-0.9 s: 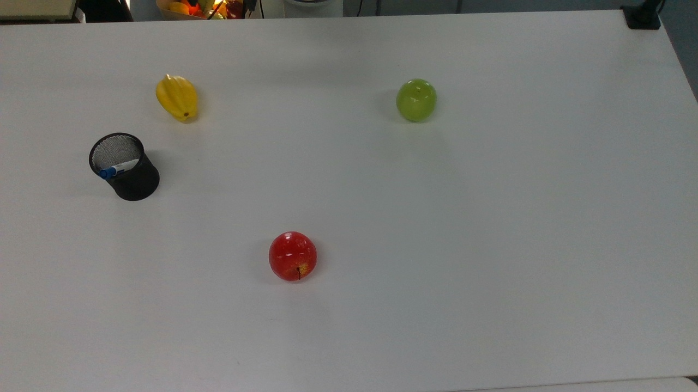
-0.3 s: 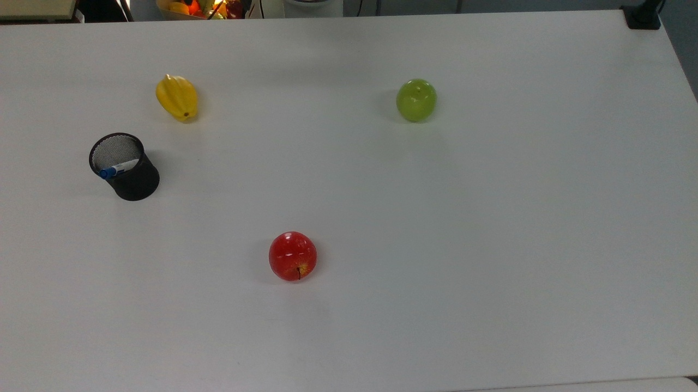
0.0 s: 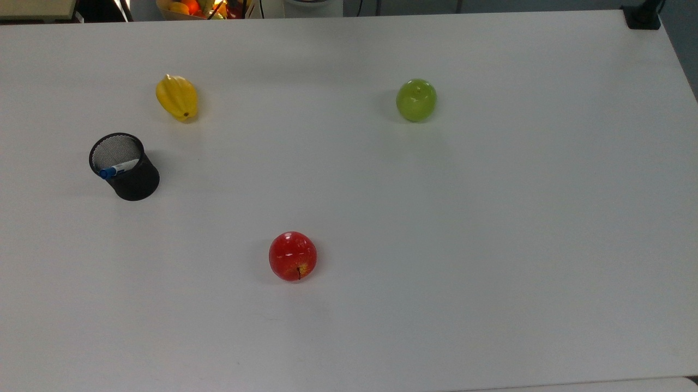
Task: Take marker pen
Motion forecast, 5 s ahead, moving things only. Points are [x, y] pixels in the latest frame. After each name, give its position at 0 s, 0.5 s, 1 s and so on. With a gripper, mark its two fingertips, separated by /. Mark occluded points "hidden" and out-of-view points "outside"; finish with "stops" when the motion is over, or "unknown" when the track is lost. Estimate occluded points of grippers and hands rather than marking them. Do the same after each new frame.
white marker pen with blue cap: [123, 168] [123, 168] [123, 168] [123, 168] [123, 168] [123, 168] [123, 168] [123, 167] [105, 162] [81, 129] [119, 87]
gripper: outside/[231, 4] outside/[180, 8] [74, 50]/[121, 65] [54, 113]/[99, 131] [60, 130]/[105, 148] [60, 147]/[100, 163] [88, 170]/[119, 181] [95, 175]/[103, 178] [78, 169]/[87, 172] [34, 124]/[42, 128] [81, 88]/[89, 91]

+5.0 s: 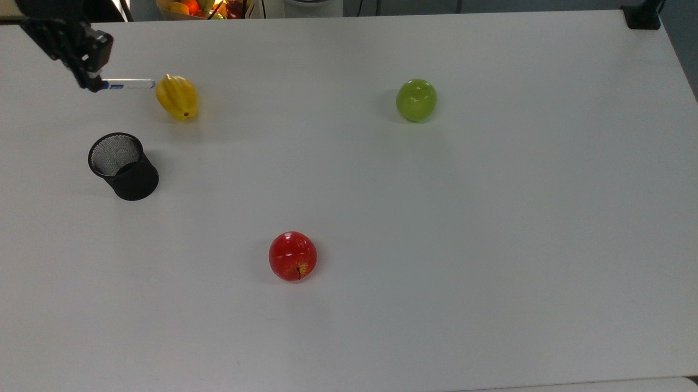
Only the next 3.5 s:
white marker pen with blue cap: [123, 84] [221, 59] hidden hidden hidden hidden [281, 121] [273, 121]
gripper: [89, 86]/[97, 89] [202, 71]/[211, 71] [268, 77]/[277, 77] [285, 99]/[293, 98] [299, 119]/[307, 118] [303, 137]/[313, 136] [294, 142]/[321, 140] [256, 107]/[306, 108]

